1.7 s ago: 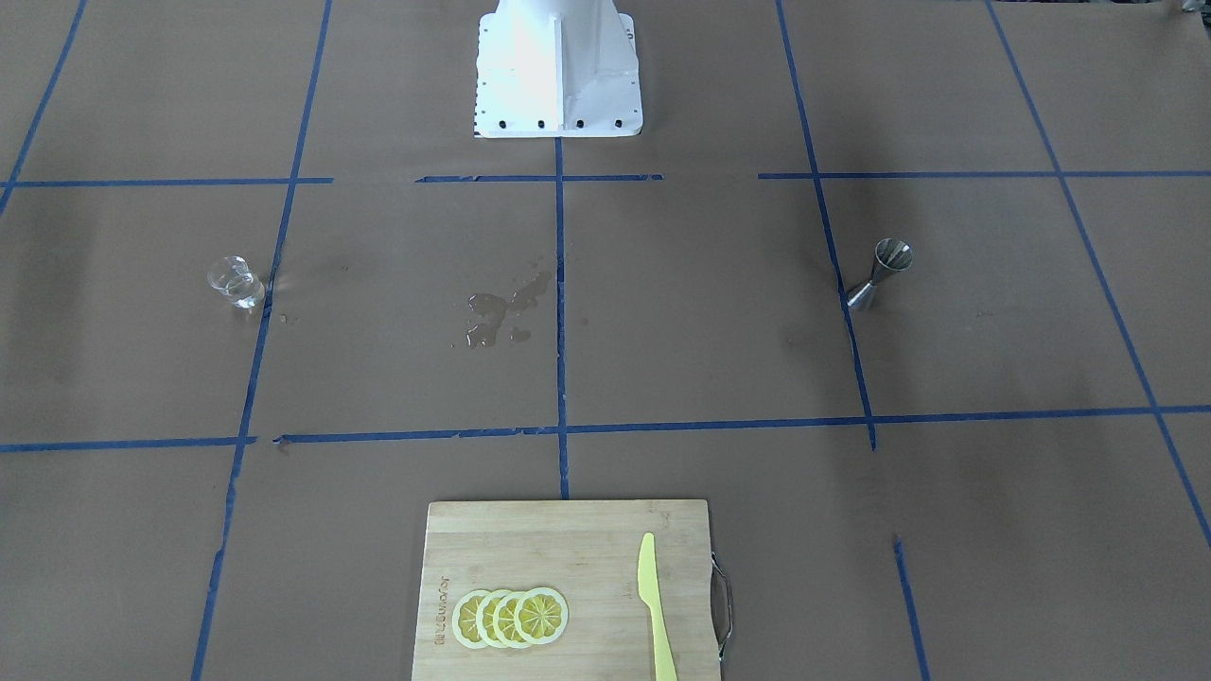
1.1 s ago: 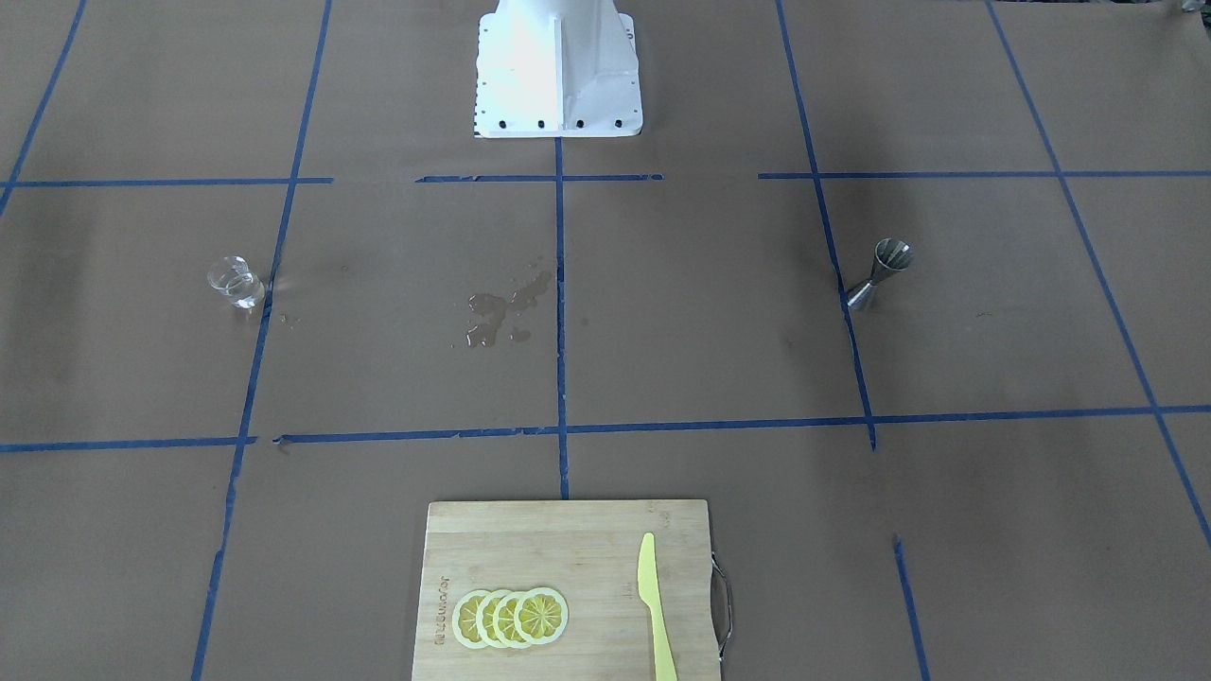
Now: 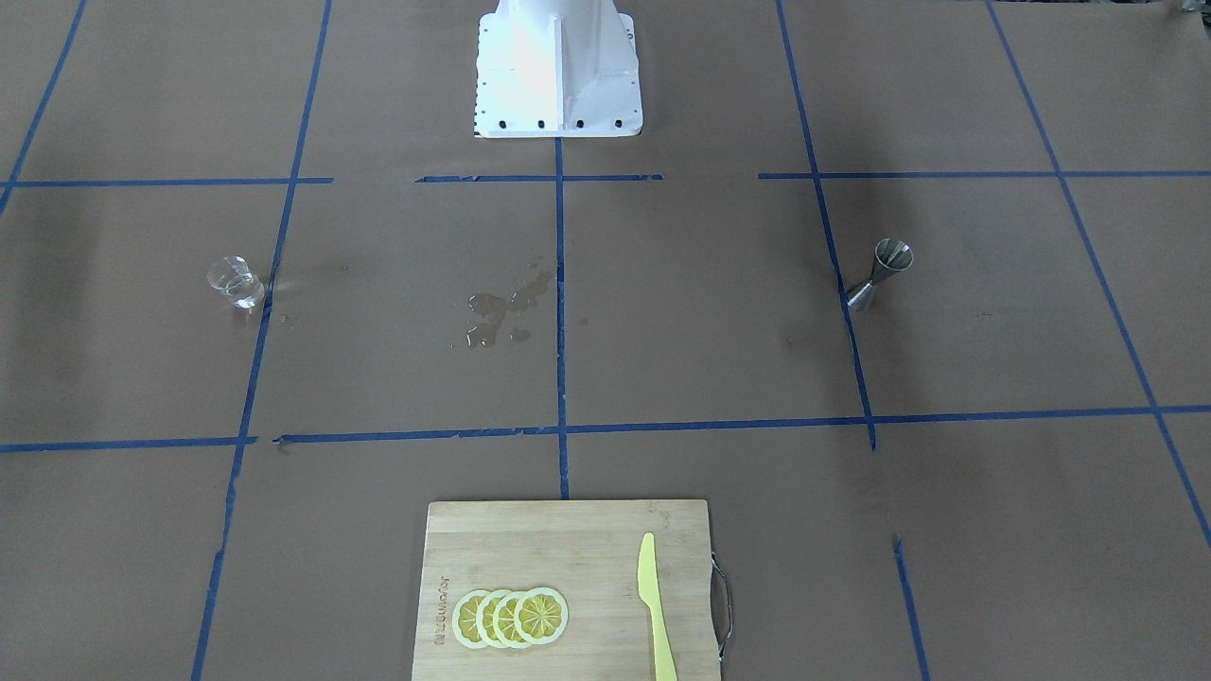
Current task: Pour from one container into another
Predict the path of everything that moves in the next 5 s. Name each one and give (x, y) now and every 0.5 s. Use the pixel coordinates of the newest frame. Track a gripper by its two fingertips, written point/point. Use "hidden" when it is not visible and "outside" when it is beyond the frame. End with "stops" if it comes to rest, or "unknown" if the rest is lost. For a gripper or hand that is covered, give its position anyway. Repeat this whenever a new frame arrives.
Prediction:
robot's left gripper: outside outside/(1143, 249) (1081, 275)/(1016, 248) (984, 242)/(918, 214) (946, 226)/(881, 211) (934, 216)/(872, 208) (929, 221)/(867, 219) (919, 234)/(860, 233) (909, 253)/(849, 254) (913, 265)/(852, 268) (911, 272)/(851, 276)

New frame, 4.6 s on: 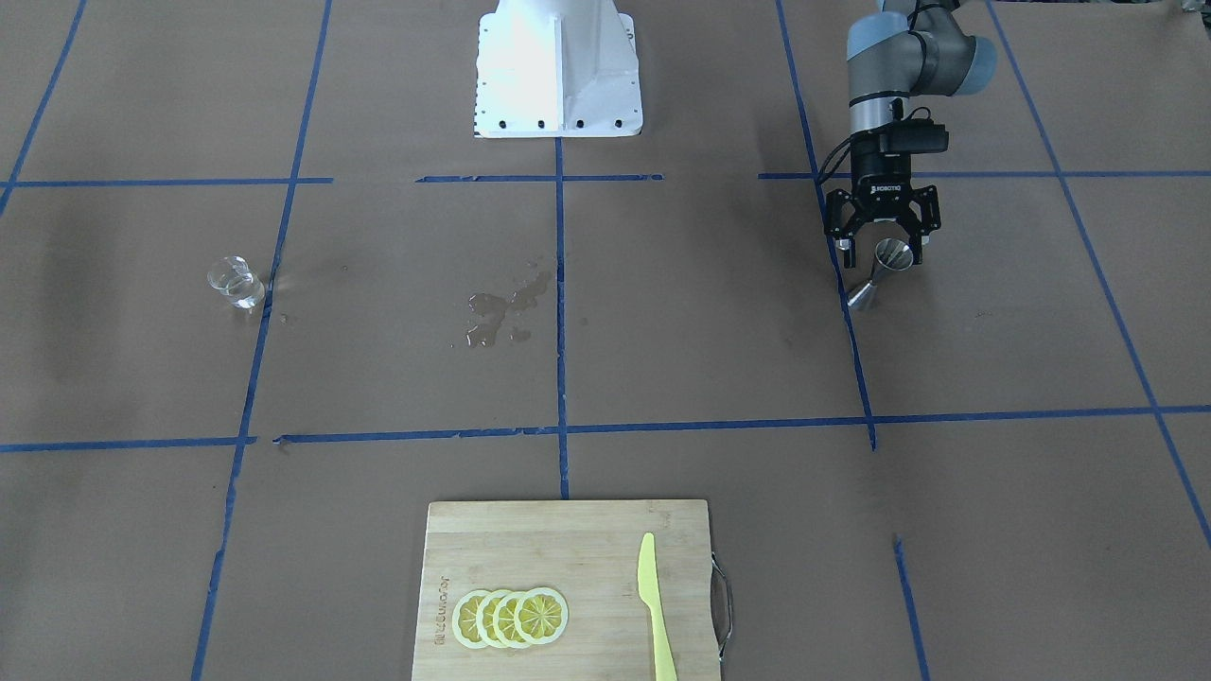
robot's left gripper: (914, 266)/(853, 269) (910, 274)/(849, 277) (913, 276)/(852, 280) (923, 277)/(863, 281) (922, 279)/(862, 284) (914, 282)/(859, 286) (912, 284)/(860, 288) (905, 285)/(861, 288) (890, 288)/(871, 289) (886, 285)/(872, 286) (884, 275)/(869, 274)

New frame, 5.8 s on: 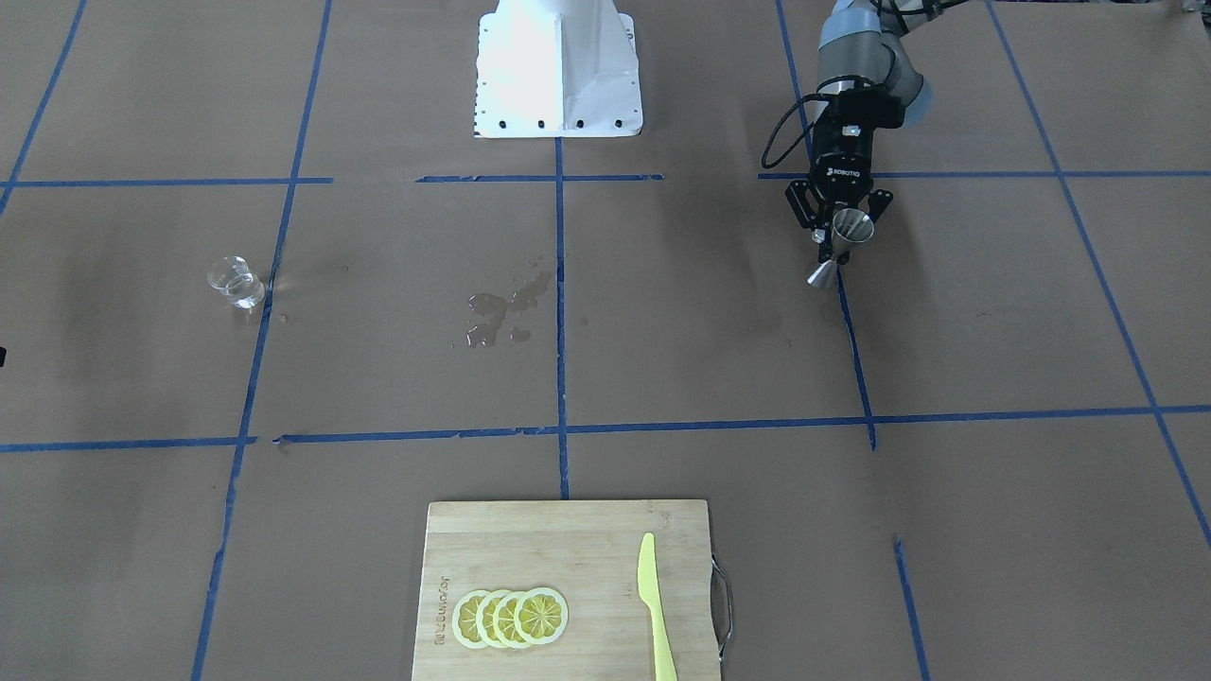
steel jigger: (842, 244) (788, 237) (735, 230) (701, 227) (689, 226) (681, 225) (678, 224) (674, 223) stops
robot's left gripper: (841, 264)/(826, 262) (780, 254)/(764, 251) (734, 248)/(717, 245) (699, 244)/(683, 241) (691, 247)/(675, 243) (687, 249)/(671, 245) (686, 249)/(669, 245) (680, 247)/(663, 243) stops
robot's right gripper: (3, 358)/outside (29, 360)/outside (100, 344)/(20, 360) (184, 279)/(110, 290) (264, 252)/(195, 252) (286, 245)/(222, 240) (274, 240)/(211, 237) (260, 255)/(195, 252) (266, 263)/(202, 260) (272, 272)/(208, 268) (273, 276)/(210, 272)

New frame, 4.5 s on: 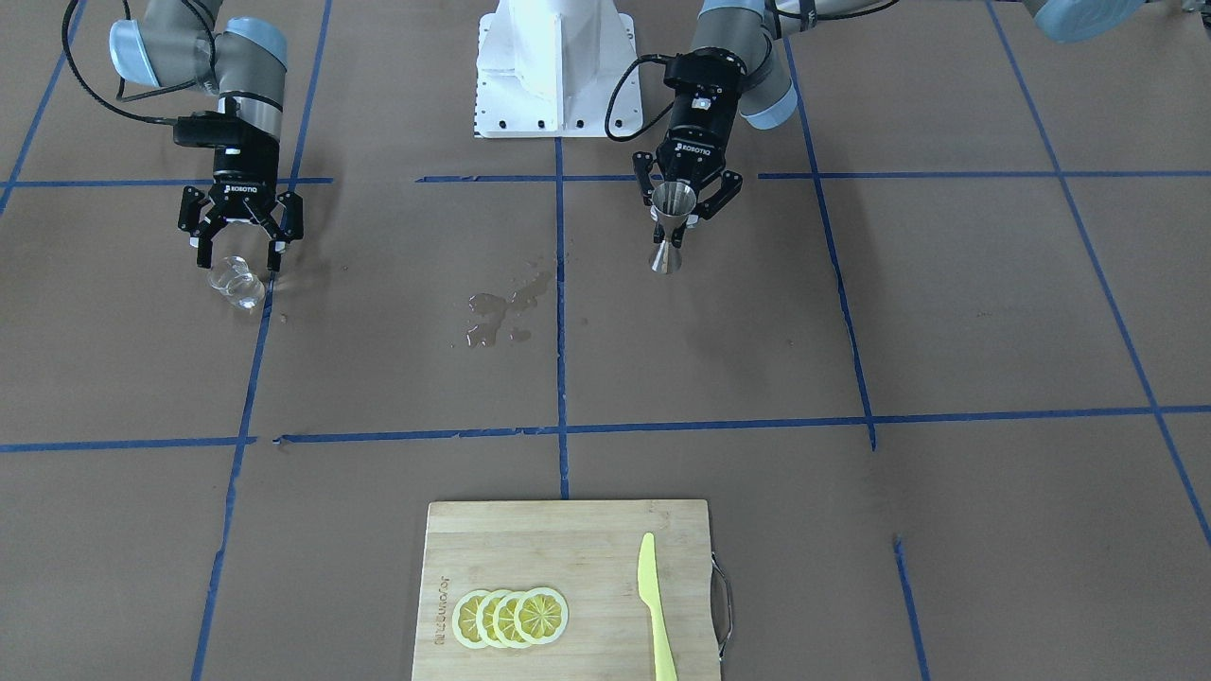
steel jigger: (670, 223) (668, 222) (666, 222) (666, 221) (666, 221) (666, 221) (666, 221) (666, 221) (666, 221) (644, 220) (621, 218)
small clear glass cup: (237, 284) (237, 284) (237, 284) (237, 284) (237, 284) (237, 284) (236, 284) (235, 283) (244, 264) (285, 241) (328, 218)
robot's right gripper: (271, 271)/(207, 267) (273, 276)/(210, 272) (274, 278)/(211, 274) (280, 283)/(219, 279) (275, 287)/(217, 283) (269, 291)/(214, 287) (259, 295)/(221, 292) (258, 295)/(222, 292) (270, 280)/(232, 279) (279, 268)/(239, 267) (318, 254)/(278, 254)

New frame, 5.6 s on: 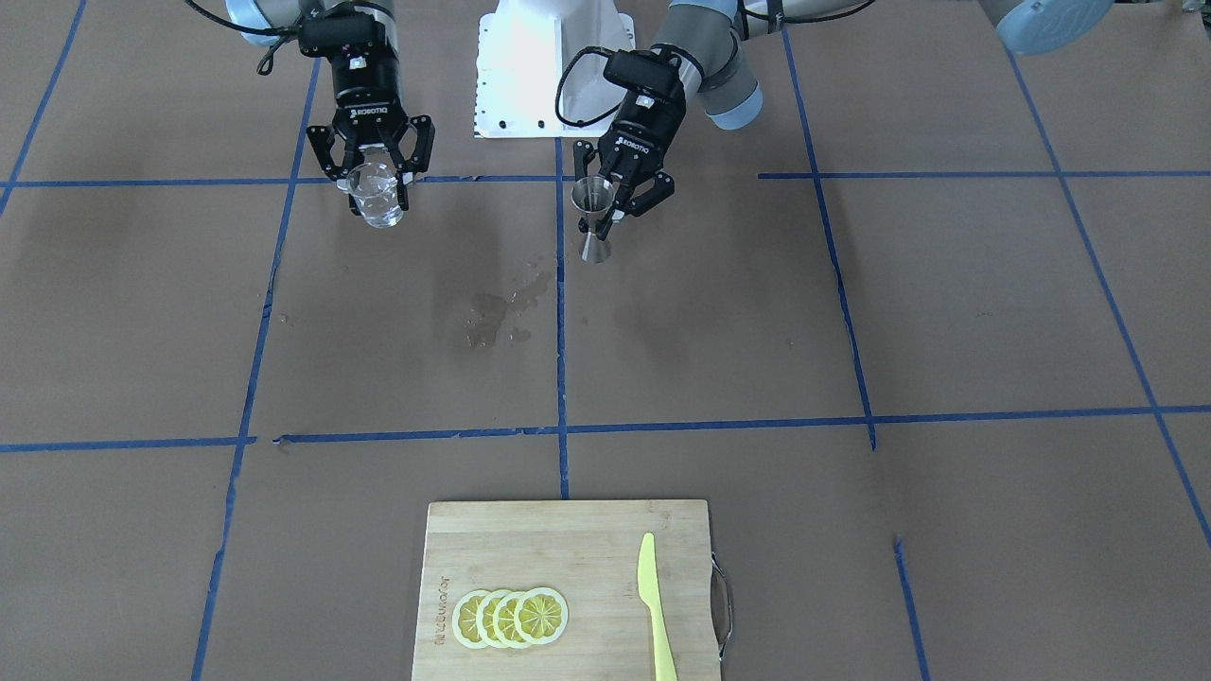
steel jigger: (594, 216) (569, 199) (543, 182) (535, 177) (532, 177) (529, 176) stops
small clear glass cup: (376, 191) (414, 154) (451, 116) (465, 103) (471, 97) (477, 91) (480, 91) (480, 95) (476, 104) (473, 113) (469, 116)
robot's left gripper: (597, 238)/(583, 232) (565, 236)/(553, 227) (542, 206)/(532, 195) (536, 194)/(529, 184) (536, 193)/(528, 183) (533, 195)/(525, 185) (524, 194)/(517, 184) stops
robot's right gripper: (400, 208)/(359, 212) (450, 162)/(408, 169) (484, 130)/(442, 138) (491, 118)/(448, 126) (494, 113)/(452, 120) (499, 107)/(457, 114) (507, 104)/(464, 110) (504, 110)/(461, 114) (500, 122)/(458, 123) (496, 132)/(454, 131) (490, 139)/(449, 135)

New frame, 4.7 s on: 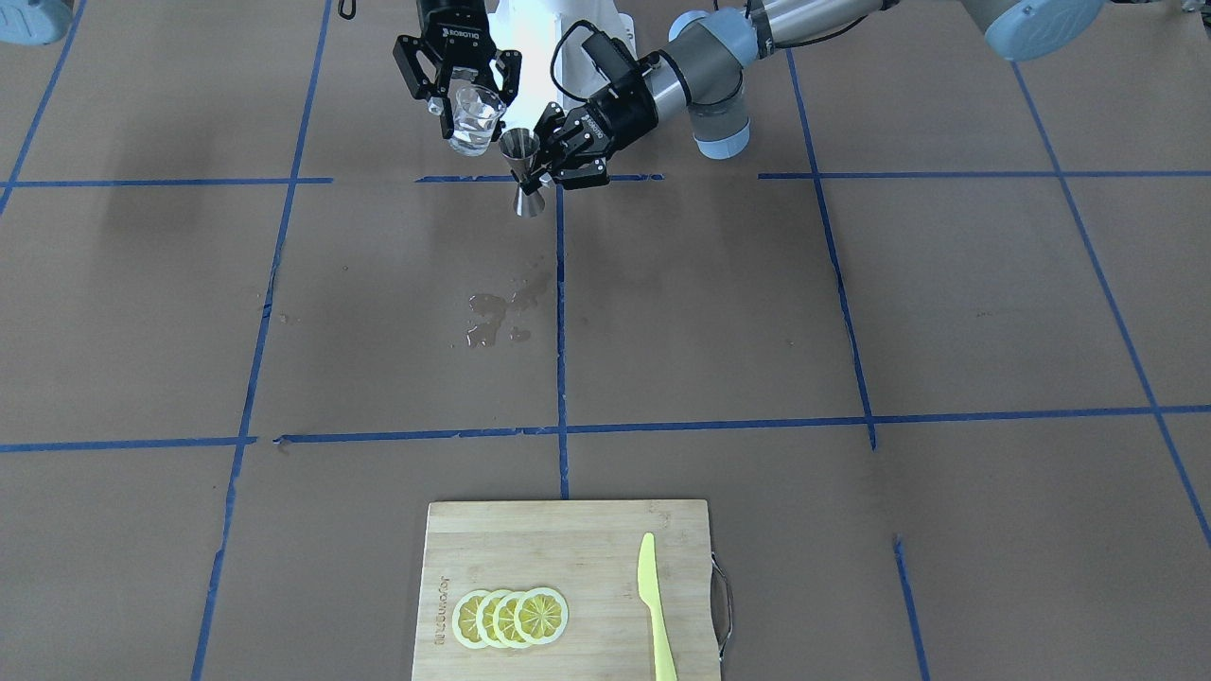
steel jigger: (522, 170) (521, 170) (519, 170) (515, 169) (510, 168) (506, 168) stops
small clear glass cup: (471, 117) (468, 115) (465, 113) (463, 112) (461, 112) (459, 113) (455, 111) (452, 108) stops
robot's left gripper: (521, 190)/(513, 179) (520, 189)/(512, 178) (516, 187)/(508, 177) (512, 187)/(504, 176) (506, 187)/(499, 177) (503, 187)/(496, 177) stops
robot's right gripper: (493, 136)/(452, 134) (487, 135)/(446, 130) (485, 132)/(444, 126) (482, 130)/(441, 123) (479, 132)/(439, 123) (476, 133)/(438, 124) (471, 132)/(434, 122) (465, 127)/(429, 115) stops

